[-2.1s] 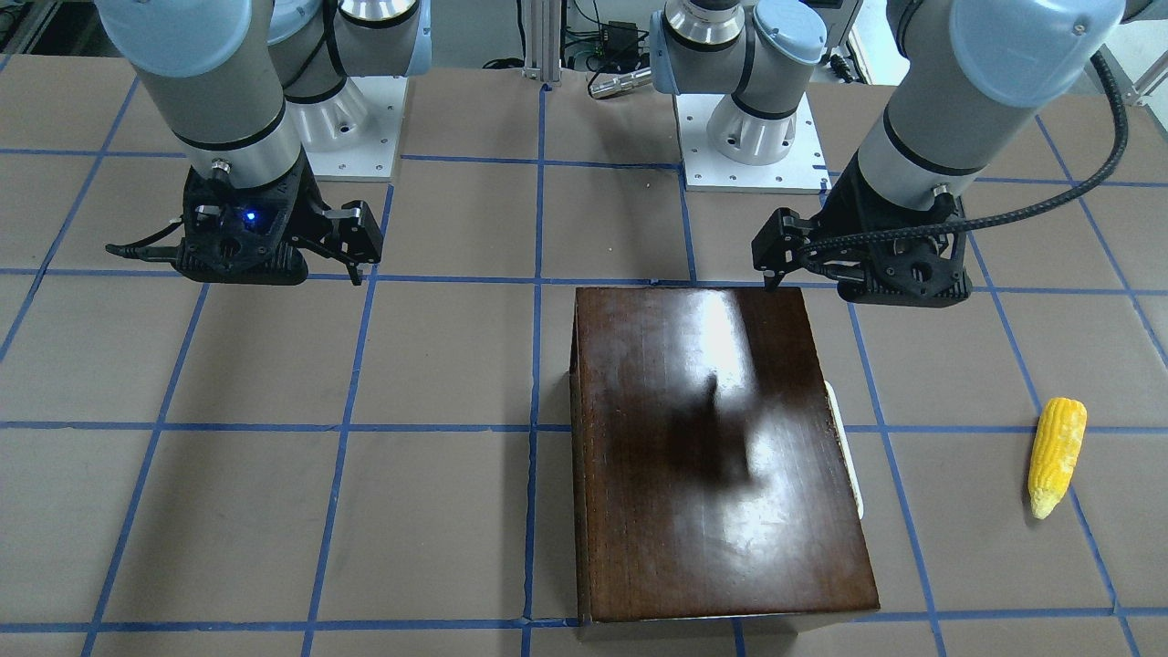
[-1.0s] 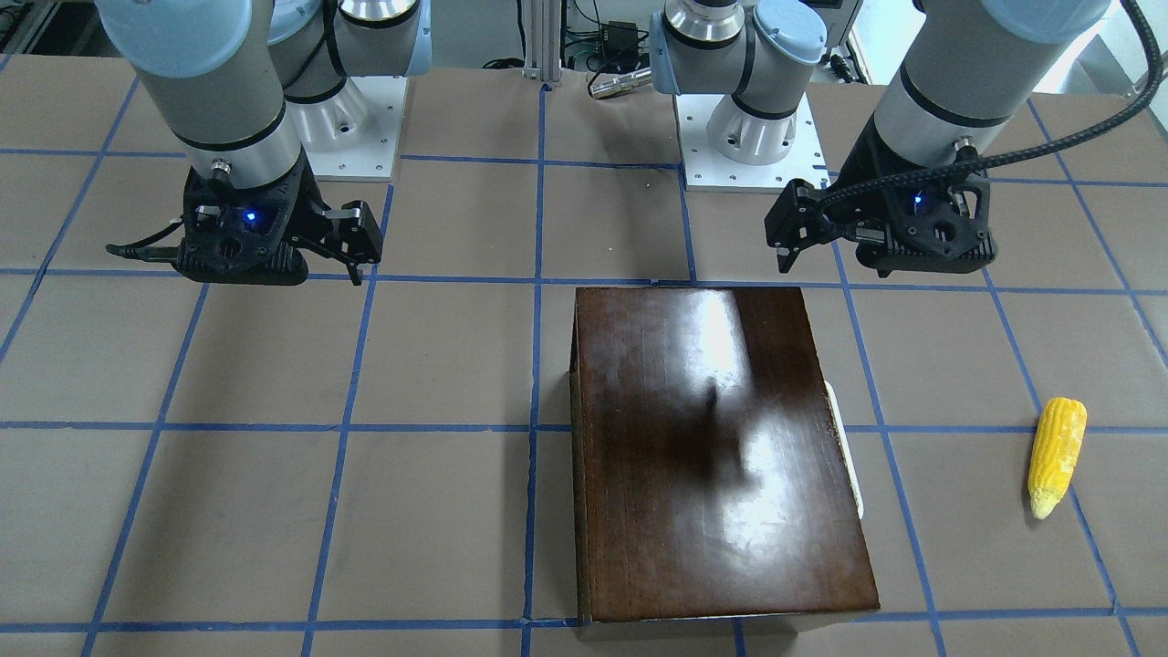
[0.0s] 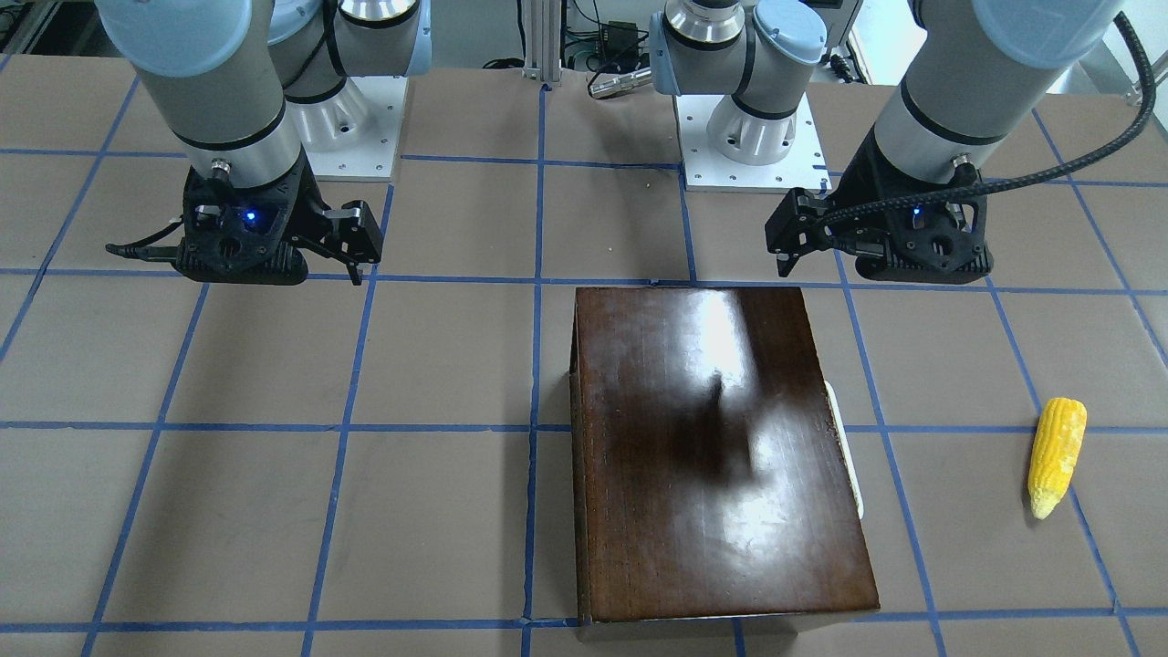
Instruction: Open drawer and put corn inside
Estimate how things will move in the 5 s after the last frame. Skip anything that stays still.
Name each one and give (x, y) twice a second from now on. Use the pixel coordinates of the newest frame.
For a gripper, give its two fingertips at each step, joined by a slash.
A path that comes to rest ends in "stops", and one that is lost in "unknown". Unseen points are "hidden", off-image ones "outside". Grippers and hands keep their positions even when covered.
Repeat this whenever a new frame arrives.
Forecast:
robot's left gripper: (870, 273)/(782, 269) (884, 266)/(795, 263) (881, 262)/(792, 259) (873, 264)/(785, 260) (875, 263)/(788, 260) (876, 262)/(789, 259) (880, 262)/(792, 259) (904, 270)/(817, 269) (996, 313)/(918, 306) (1004, 386)/(928, 374) (968, 432)/(900, 414)

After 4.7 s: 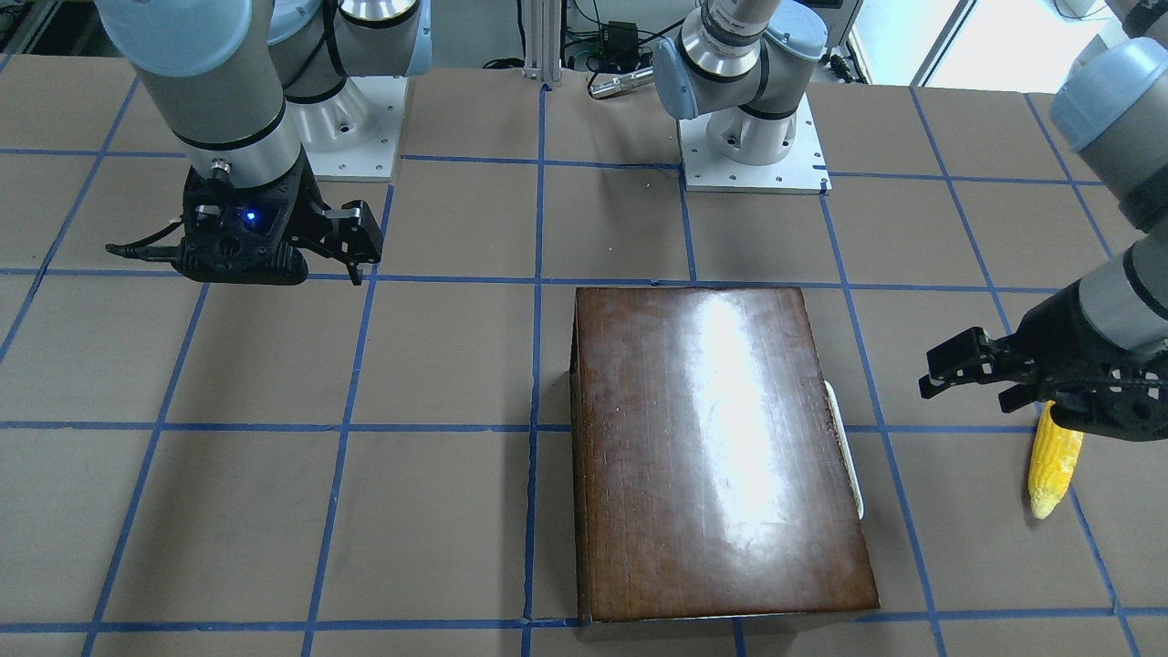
robot's left gripper: (996, 402)/(922, 388) (959, 440)/(892, 421) (938, 456)/(875, 435) (921, 466)/(861, 445) (904, 475)/(845, 454) (893, 479)/(834, 457) (885, 481)/(827, 460) (883, 483)/(825, 460) (888, 485)/(830, 461) (895, 488)/(836, 461) (902, 491)/(843, 464)

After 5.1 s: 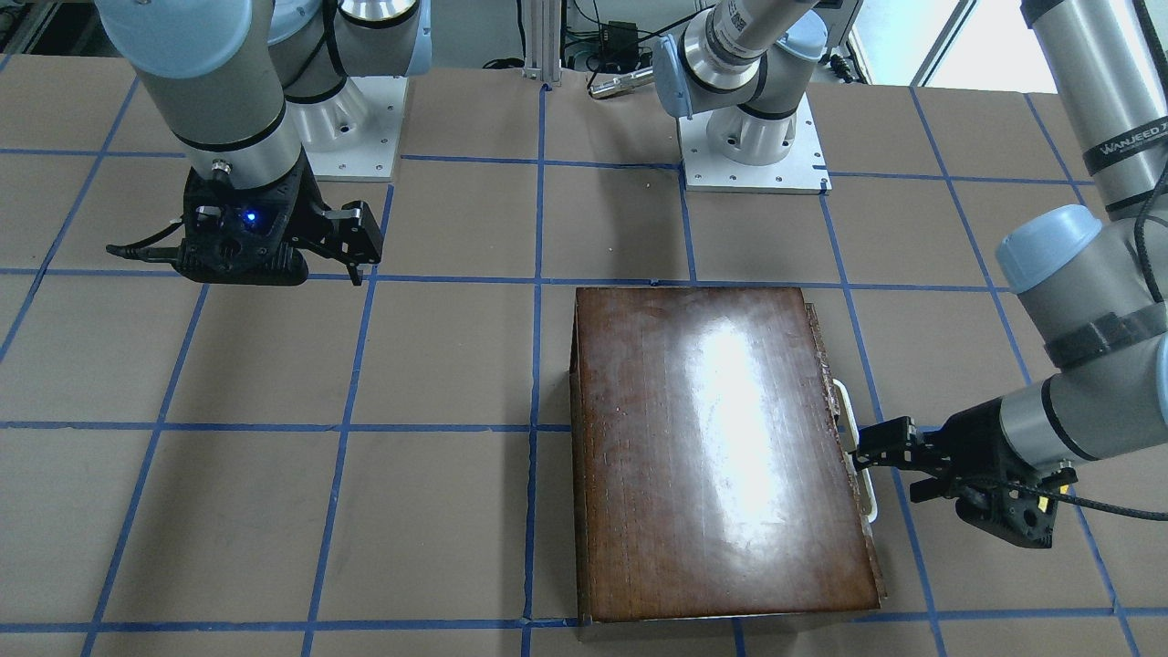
wooden drawer with white handle: (750, 449) (763, 448) (777, 448) (790, 447) (803, 446) (813, 445) (822, 445) (833, 444) (847, 442) (855, 442) (857, 442)
robot's left gripper: (904, 492)/(845, 465) (914, 495)/(855, 467) (929, 494)/(870, 467) (949, 492)/(889, 465) (964, 490)/(904, 461) (969, 490)/(909, 459) (978, 490)/(918, 458) (988, 488)/(927, 456) (1001, 485)/(940, 452) (1012, 482)/(950, 448) (1053, 459)/(989, 426)

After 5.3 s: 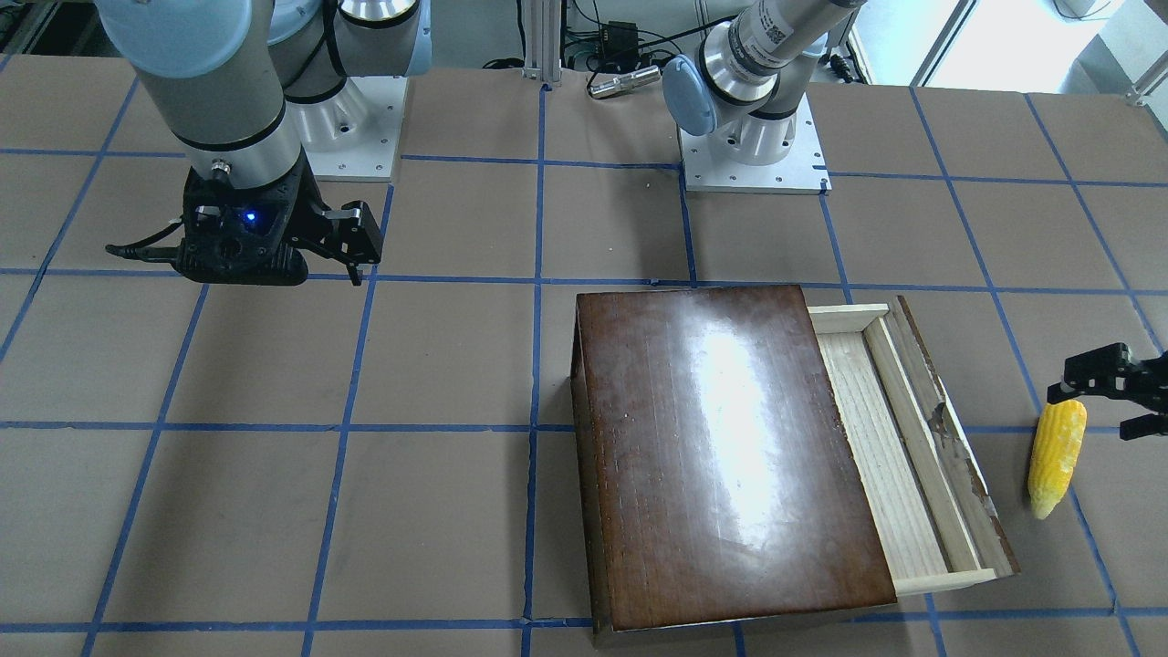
yellow corn cob: (1055, 454) (1055, 454) (1055, 454) (1055, 454) (1057, 454) (1088, 443) (1124, 429) (1144, 415) (1144, 401) (1125, 393) (1082, 390)
robot's left gripper: (1115, 432)/(1048, 399) (1131, 436)/(1066, 397) (1113, 450)/(1051, 411) (1099, 461)/(1041, 421) (1081, 459)/(1038, 429) (1096, 446)/(1070, 429) (1140, 433)/(1110, 415) (1166, 401)/(1146, 389) (1154, 390)/(1132, 379) (1134, 374)/(1110, 365) (1098, 358)/(1075, 353)

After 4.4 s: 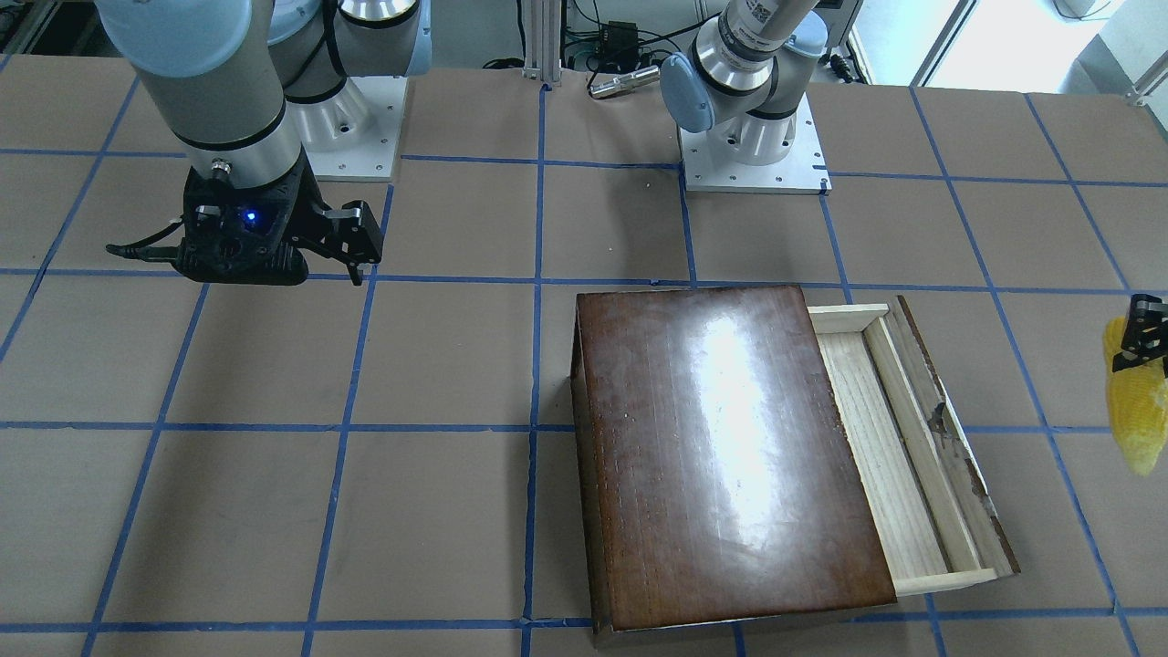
yellow corn cob: (1135, 394) (1092, 391) (1049, 388) (999, 401) (948, 418) (909, 431) (897, 437) (894, 445) (891, 454) stops
robot's left gripper: (1140, 378)/(1116, 369) (1111, 359)/(1087, 353) (1047, 361)/(1024, 358) (970, 372)/(948, 370) (929, 388)/(909, 388) (898, 406)/(880, 406) (887, 424)/(869, 424) (895, 431)/(860, 432) (931, 425)/(858, 425) (936, 385)/(849, 379) (859, 326)/(767, 314)

